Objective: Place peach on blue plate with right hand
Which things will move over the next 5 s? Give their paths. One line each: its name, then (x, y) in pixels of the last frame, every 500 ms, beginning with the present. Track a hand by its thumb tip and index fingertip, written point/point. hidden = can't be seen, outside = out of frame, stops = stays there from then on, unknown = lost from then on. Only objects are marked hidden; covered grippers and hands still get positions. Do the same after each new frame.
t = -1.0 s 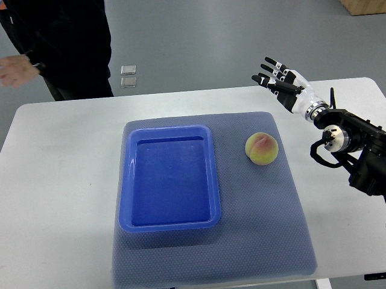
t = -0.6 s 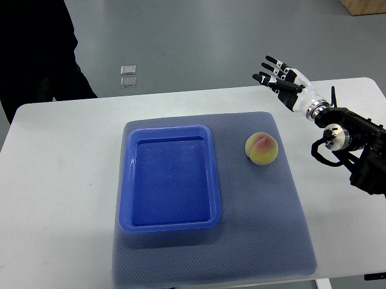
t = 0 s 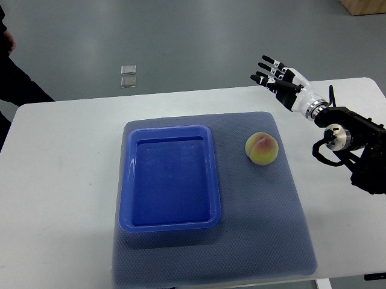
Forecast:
yellow-red peach: (262, 149) (262, 149) (262, 149) (262, 148) (263, 148) (261, 149) (260, 149) (239, 121) (166, 142) (171, 154) (172, 157)
black and white robot hand: (252, 77)/(263, 57) (248, 73)/(259, 51) (236, 87)/(232, 50) (252, 120)/(234, 89) (268, 154)/(237, 129) (274, 165)/(238, 144) (271, 164)/(243, 144) (250, 137)/(221, 116) (180, 157)/(148, 138) (187, 159)/(149, 139) (185, 147)/(148, 121)

